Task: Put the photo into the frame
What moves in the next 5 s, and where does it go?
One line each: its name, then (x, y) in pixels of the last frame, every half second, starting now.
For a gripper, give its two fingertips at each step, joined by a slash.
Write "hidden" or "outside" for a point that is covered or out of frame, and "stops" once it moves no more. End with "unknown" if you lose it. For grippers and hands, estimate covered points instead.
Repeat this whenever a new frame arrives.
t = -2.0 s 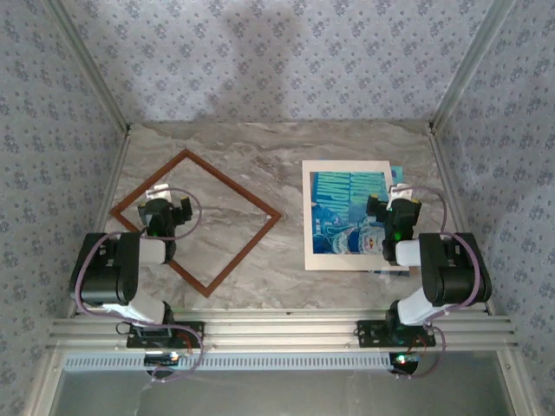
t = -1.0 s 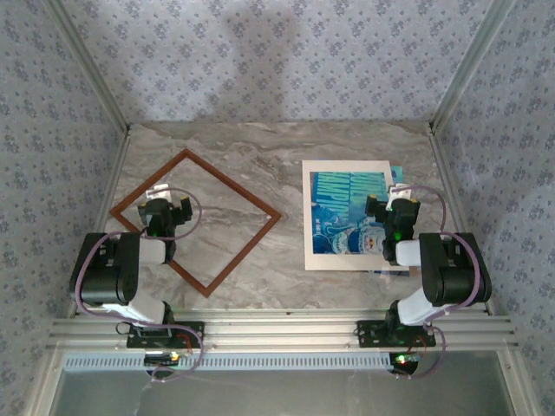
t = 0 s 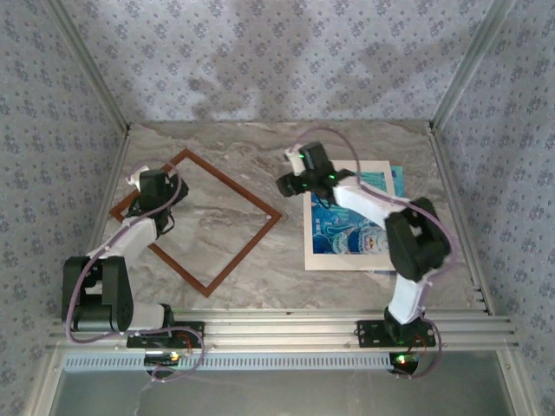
brown wooden picture frame: (196, 217) (196, 217) (196, 217) (201, 216) (220, 212) (231, 202) stops
clear plastic sheet: (352, 217) (352, 217) (352, 217) (352, 217) (352, 217) (352, 217) (352, 217) (352, 217) (348, 214) (340, 209) (338, 208)
white mat border: (351, 215) (351, 215) (351, 215) (351, 215) (351, 215) (351, 215) (351, 215) (351, 215) (346, 213) (336, 208) (335, 207)
blue photo print: (357, 218) (357, 218) (357, 218) (357, 218) (357, 218) (357, 218) (357, 218) (357, 218) (352, 216) (341, 209) (338, 208)
brown backing board: (361, 219) (361, 219) (361, 219) (361, 219) (361, 219) (361, 219) (361, 219) (361, 219) (355, 216) (344, 210) (341, 209)
robot's left gripper: (151, 200)/(176, 182) (158, 207)/(181, 187) (163, 209)/(185, 190) (168, 211)/(189, 192) (180, 203)/(202, 185) (183, 201)/(204, 183) (195, 198)/(217, 181) (270, 182)/(295, 177) (294, 200)/(319, 198) (290, 200)/(315, 198) (304, 200)/(328, 200)
robot's right gripper: (283, 182)/(302, 172) (249, 215)/(263, 203) (258, 212)/(269, 201) (265, 210)/(268, 208) (289, 224)/(292, 223) (287, 230)/(289, 230) (287, 222)/(303, 222) (367, 206)/(387, 214) (397, 217)/(414, 230) (373, 203)/(391, 213) (388, 196)/(407, 207)

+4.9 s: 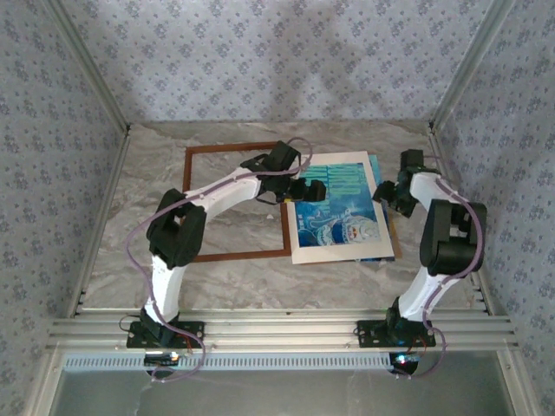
clear plastic sheet: (338, 208) (338, 208) (338, 208) (338, 208) (338, 208) (338, 208) (338, 208) (338, 208) (338, 208) (342, 205) (350, 199)
robot's left gripper: (298, 199)/(322, 198) (320, 212)/(343, 213) (318, 218)/(341, 219) stops
robot's right gripper: (378, 201)/(397, 210) (411, 214)/(426, 230) (408, 218)/(422, 234) (399, 209)/(412, 225) (403, 212)/(417, 229) (405, 223)/(423, 240) (396, 216)/(413, 231) (389, 201)/(405, 216) (382, 195)/(395, 212) (386, 191)/(396, 208) (398, 195)/(398, 195)

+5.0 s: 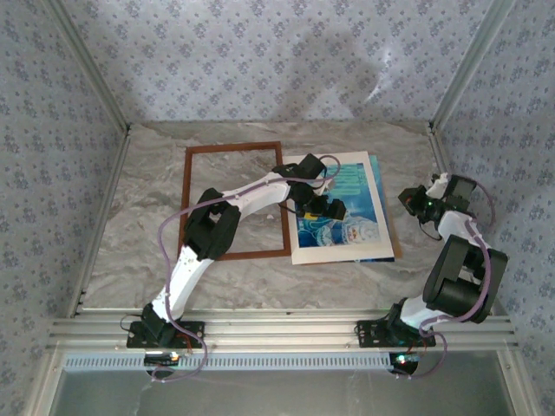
clear plastic sheet: (350, 199) (356, 184) (345, 156) (269, 139) (201, 140) (199, 163) (211, 182) (218, 189) (223, 193) stops
robot's left gripper: (317, 219)/(341, 220) (302, 186)/(326, 182) (223, 180)/(246, 168) (166, 194)/(183, 174) (144, 199)/(159, 176) (141, 201)/(156, 177) (147, 199)/(161, 176) (156, 198)/(172, 177) (159, 198)/(175, 177) stops
robot's right gripper: (398, 195)/(398, 195) (399, 175)/(399, 175) (367, 138)/(367, 138) (287, 125)/(287, 125) (217, 131)/(217, 131) (221, 154)/(221, 154) (238, 177)/(238, 177) (250, 188)/(250, 188) (254, 186)/(254, 186) (256, 188)/(256, 189) (259, 188)/(259, 189)

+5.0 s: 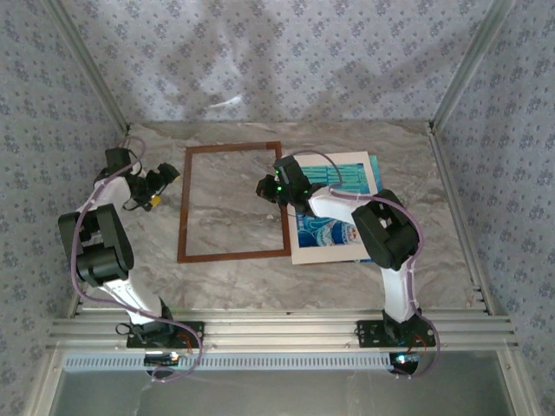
robot's right gripper: (259, 188)/(259, 189) (260, 190)/(261, 190) (260, 190)/(260, 191) (261, 190)/(261, 190) (261, 190)/(262, 190) (258, 189)/(258, 189) (257, 191)/(260, 193) (255, 192)/(265, 196) (256, 193)/(269, 198) (255, 192)/(275, 198) (265, 192)/(289, 198)

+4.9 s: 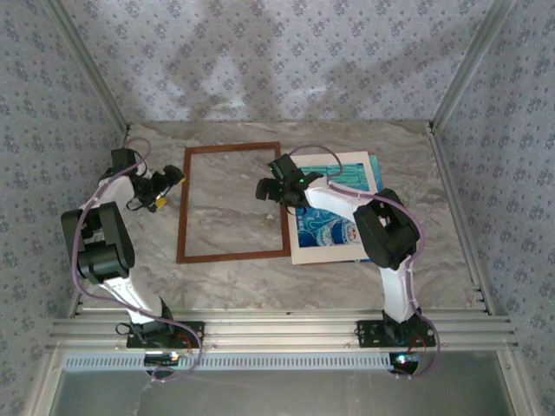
white mat border: (335, 207) (335, 207) (335, 207) (335, 207) (335, 207) (334, 205) (331, 200) (329, 196) (329, 192) (329, 190) (330, 183)
robot's left gripper: (166, 200)/(183, 180) (167, 200)/(184, 180) (194, 200)/(216, 186) (258, 189)/(283, 181) (302, 204)/(327, 201) (307, 216)/(333, 215) (305, 218)/(331, 218) (305, 219)/(331, 218) (305, 219)/(331, 218) (305, 219)/(331, 218) (307, 210)/(333, 208)
robot's right gripper: (263, 192)/(287, 198) (280, 185)/(308, 191) (334, 186)/(362, 197) (372, 206)/(392, 220) (381, 228)/(398, 242) (378, 242)/(395, 257) (376, 235)/(392, 250) (374, 230)/(389, 244) (373, 225)/(382, 234) (376, 226)/(379, 230) (383, 212)/(384, 212)

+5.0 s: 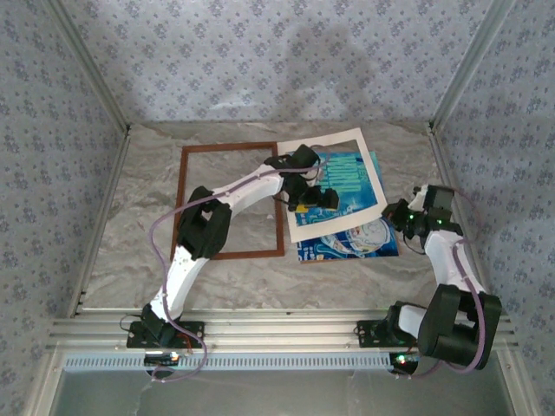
white mat border: (330, 183) (328, 171) (297, 133) (244, 120) (232, 143) (233, 166) (239, 186) stops
robot's left gripper: (307, 211)/(333, 209) (262, 166)/(287, 159) (185, 185)/(206, 169) (154, 189)/(173, 169) (154, 191)/(173, 171) (155, 192)/(174, 172) (165, 194)/(184, 176) (165, 196)/(184, 177) (166, 200)/(185, 182) (172, 204)/(192, 187) (174, 206)/(194, 189)
robot's right gripper: (383, 212)/(384, 212) (376, 181)/(376, 182) (329, 122)/(329, 122) (270, 99)/(270, 99) (263, 134)/(263, 134) (284, 174)/(284, 174) (293, 203)/(304, 210) (287, 193)/(302, 196) (277, 187)/(289, 189) (278, 189)/(286, 191) (277, 189)/(284, 192)

